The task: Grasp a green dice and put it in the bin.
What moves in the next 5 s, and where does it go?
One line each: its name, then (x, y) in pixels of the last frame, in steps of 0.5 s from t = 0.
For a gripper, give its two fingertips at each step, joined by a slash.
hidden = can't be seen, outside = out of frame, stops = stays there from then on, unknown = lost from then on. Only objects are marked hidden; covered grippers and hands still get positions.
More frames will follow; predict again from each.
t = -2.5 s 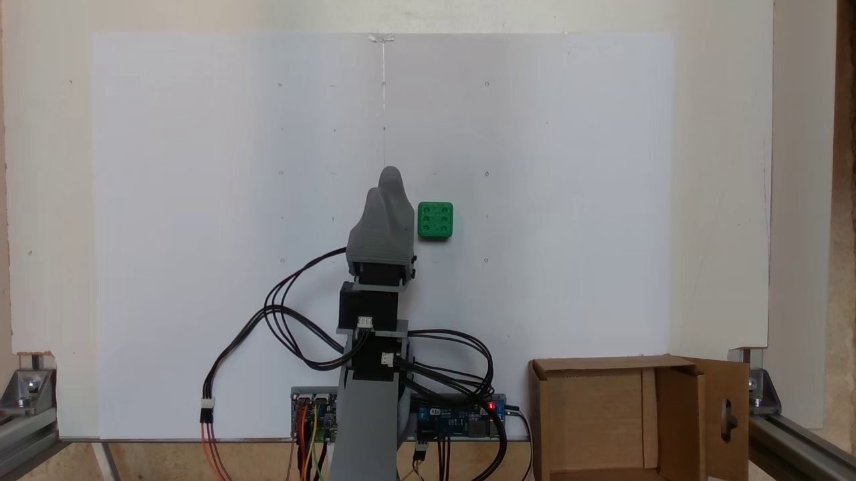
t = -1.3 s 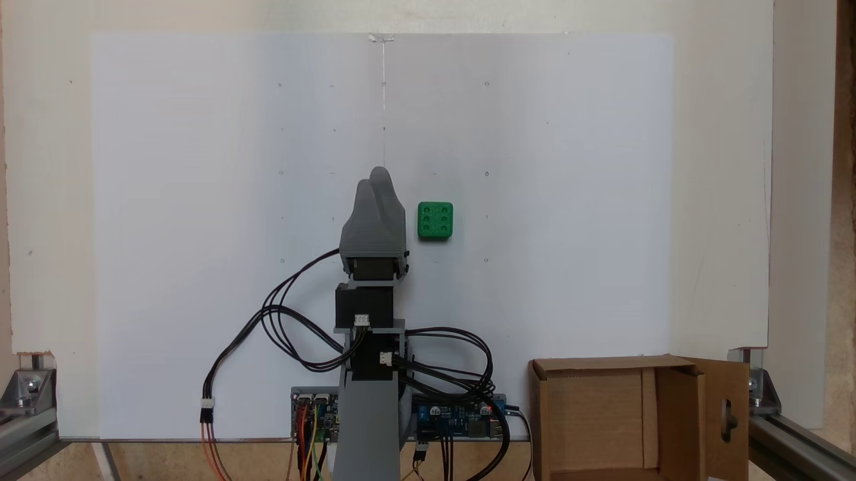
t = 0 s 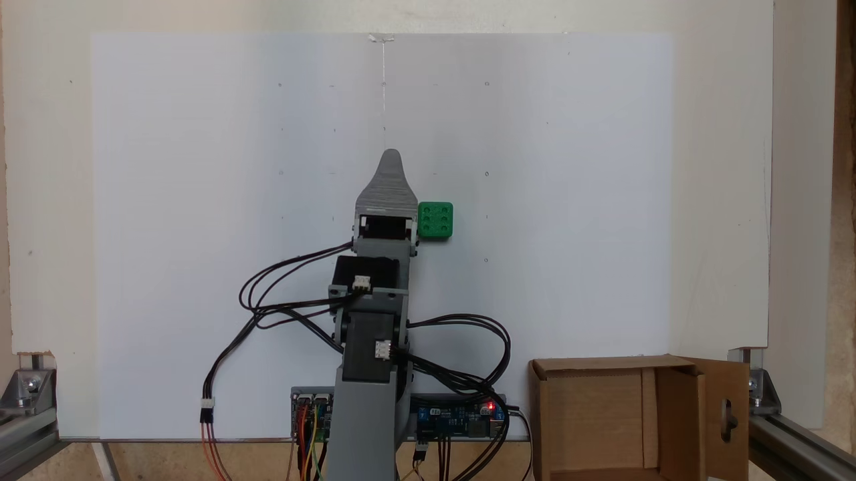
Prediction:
grey robot gripper: (391, 151)/(391, 180) (423, 222)/(414, 266) (429, 212)/(423, 268) (430, 189)/(426, 253) (433, 185)/(429, 248) (435, 182)/(431, 245) (437, 182)/(432, 246) (435, 182)/(431, 247) (437, 178)/(432, 243) (437, 176)/(433, 240) (443, 170)/(437, 234)

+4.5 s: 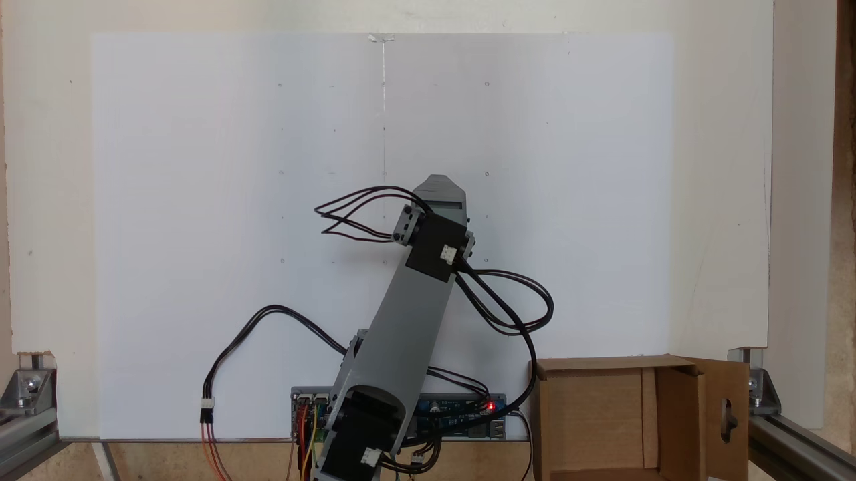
green dice: hidden hidden hidden hidden hidden hidden hidden (606, 366) (605, 419) (619, 390) (619, 390)
grey robot gripper: (437, 176)/(433, 240) (443, 170)/(437, 234) (443, 176)/(437, 235) (440, 185)/(437, 235) (439, 202)/(436, 235) (451, 196)/(445, 230) (519, 237)/(500, 263) (620, 361)/(594, 383) (626, 433)/(590, 439) (658, 402)/(607, 414) (635, 120)/(602, 171)

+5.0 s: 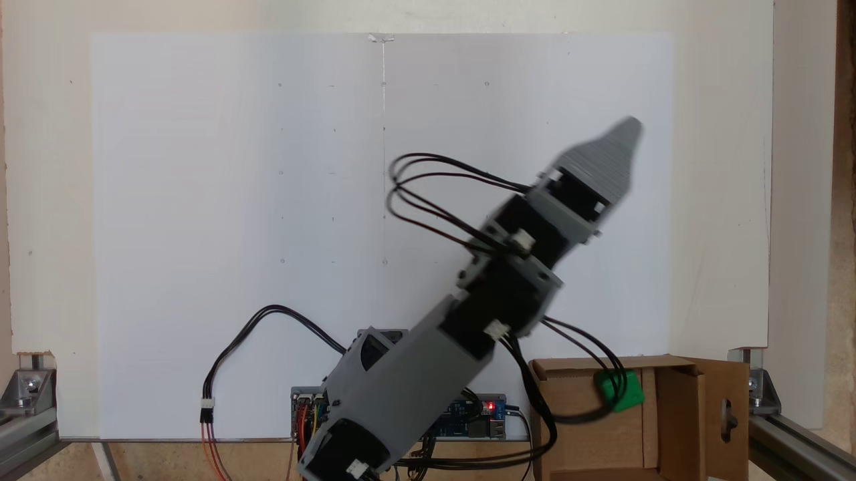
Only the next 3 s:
grey robot gripper: (635, 120)/(602, 171) (357, 106)/(364, 140) (366, 130)/(372, 150) (364, 143)/(378, 152) (362, 169)/(379, 157) (370, 181)/(388, 167) (368, 187)/(387, 168)

